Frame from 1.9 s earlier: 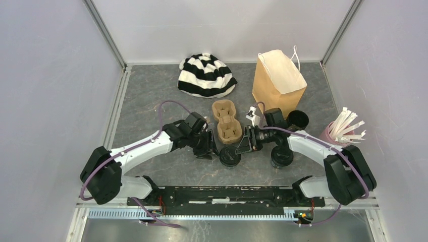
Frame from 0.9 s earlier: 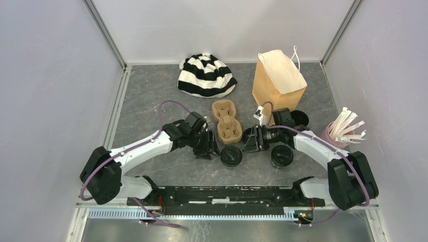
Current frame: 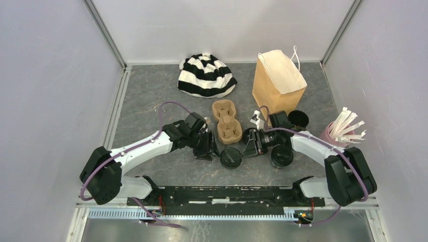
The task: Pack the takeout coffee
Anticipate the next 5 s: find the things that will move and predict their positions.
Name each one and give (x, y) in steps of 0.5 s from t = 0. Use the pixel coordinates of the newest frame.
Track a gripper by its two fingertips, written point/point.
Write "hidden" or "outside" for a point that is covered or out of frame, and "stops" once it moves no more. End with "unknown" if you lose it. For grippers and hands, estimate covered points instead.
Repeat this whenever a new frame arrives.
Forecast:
robot's left gripper: (213, 159)/(220, 157) (213, 161)/(219, 160) (214, 163)/(220, 162) (215, 162)/(220, 161) (210, 161)/(219, 160) (208, 160)/(218, 159) (205, 155)/(220, 155) (203, 136)/(221, 137) (194, 141)/(210, 141) (202, 128)/(221, 128) (198, 126)/(217, 126)
robot's right gripper: (241, 156)/(243, 157) (239, 157)/(242, 157) (240, 159)/(242, 159) (240, 158)/(242, 158) (238, 155)/(241, 154) (239, 151)/(243, 151) (242, 147)/(248, 146) (245, 132)/(254, 129) (239, 127)/(249, 123) (264, 64)/(288, 59) (263, 80)/(276, 76)

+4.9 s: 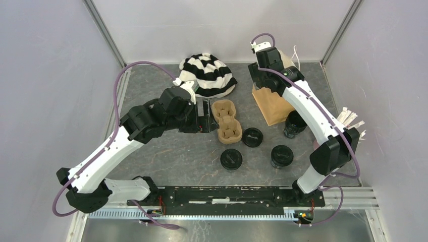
brown paper bag: (277, 87) (273, 71) (204, 60) (168, 105) (169, 130) stops
robot's left gripper: (199, 126)/(218, 126) (196, 127)/(215, 127) (177, 119)/(191, 121) (142, 116)/(149, 122) (140, 115)/(148, 120) (137, 112)/(146, 114) (155, 108)/(168, 107) (157, 110)/(170, 108) (160, 110)/(174, 108) stops
robot's right gripper: (261, 81)/(277, 76) (266, 67)/(266, 67) (206, 57)/(206, 57) (163, 113)/(163, 113) (169, 133)/(167, 116) (212, 123)/(223, 99) (224, 129)/(237, 122) (219, 133)/(227, 131) (218, 132)/(224, 131) stops

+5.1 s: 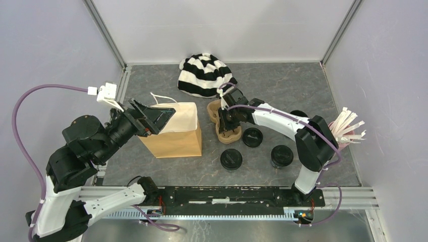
brown pulp cup carrier: (225, 122) (226, 121) (227, 121) (227, 121) (227, 121) (227, 120) (232, 117) stops
brown pulp cup carrier: (225, 123) (226, 122) (227, 122) (227, 122) (227, 122) (227, 121) (232, 117) stops
robot's left gripper: (161, 110)/(175, 108) (162, 110)/(176, 109) (167, 111)/(181, 110) (170, 111)/(185, 109) (171, 111)/(186, 110) (173, 111)/(189, 110) (175, 111)/(190, 110) (174, 111)/(189, 110) (176, 110)/(191, 110) (178, 111)/(194, 110) (180, 110)/(195, 110)
robot's right gripper: (220, 131)/(221, 131) (226, 129)/(227, 129) (234, 125)/(234, 125) (245, 124)/(250, 123) (244, 125)/(248, 123) (247, 122)/(247, 122) (247, 113)/(247, 113) (249, 115)/(250, 115) (251, 117)/(256, 119) stops

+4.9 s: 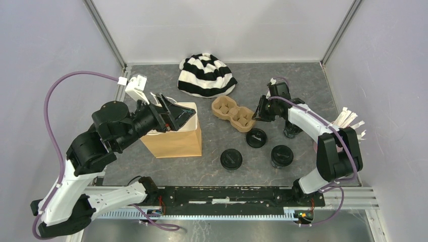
robot's left gripper: (180, 110)/(195, 110) (181, 110)/(196, 110) (181, 110)/(197, 110) (197, 103)/(215, 102) (231, 100)/(244, 102) (239, 116)/(243, 118) (224, 111)/(233, 113) (224, 115)/(231, 117) stops
robot's right gripper: (253, 118)/(256, 119) (250, 111)/(253, 112) (248, 108)/(253, 111) (247, 115)/(253, 118) (250, 119)/(254, 120) (249, 121)/(253, 122) (247, 122)/(250, 124) (246, 122)/(250, 124) (246, 121)/(250, 123) (249, 117)/(253, 119) (250, 115)/(253, 117)

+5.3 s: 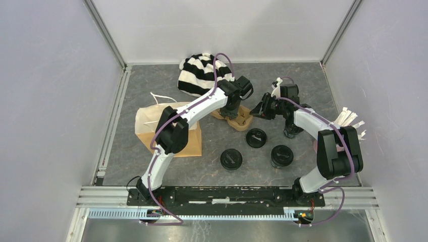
brown pulp cup carrier: (231, 113) (231, 113) (231, 113) (230, 113) (229, 114) (228, 114) (228, 113) (227, 111) (225, 104) (221, 82) (219, 82)
robot's left gripper: (226, 118)/(230, 119) (226, 118)/(230, 119) (227, 118)/(230, 119) (226, 118)/(230, 119) (224, 119)/(228, 120) (229, 120)/(233, 121) (233, 120)/(237, 121) (232, 116)/(238, 118) (232, 91)/(243, 93) (196, 68)/(213, 67) (171, 69)/(188, 66)
robot's right gripper: (250, 113)/(253, 114) (249, 112)/(252, 113) (251, 114)/(254, 115) (250, 114)/(252, 115) (248, 115)/(249, 116) (243, 114)/(244, 116) (242, 117)/(243, 119) (244, 114)/(244, 114) (244, 105)/(244, 105) (246, 85)/(246, 85) (250, 87)/(250, 87)

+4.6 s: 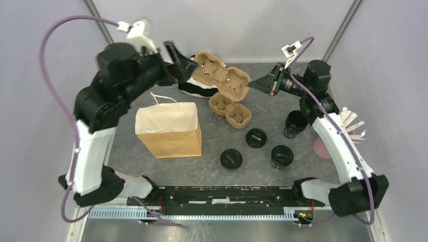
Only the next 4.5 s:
brown pulp cup carrier: (220, 76) (218, 84) (216, 96) (217, 99) (213, 95) (212, 91) (215, 88) (216, 86) (219, 83) (221, 80)
robot's left gripper: (178, 66)/(197, 63) (180, 74)/(194, 71) (178, 83)/(190, 80) (187, 87)/(187, 87) (188, 87)/(188, 87) (190, 83)/(190, 83) (192, 81)/(192, 81) (190, 81)/(190, 81) (189, 81)/(189, 81) (176, 96)/(193, 91)
robot's right gripper: (248, 84)/(248, 84) (250, 90)/(250, 90) (251, 99)/(251, 99) (250, 100)/(250, 100) (248, 103)/(249, 102) (242, 101)/(244, 103) (240, 90)/(239, 91) (243, 92)/(242, 93) (244, 88)/(244, 89) (250, 83)/(250, 83)

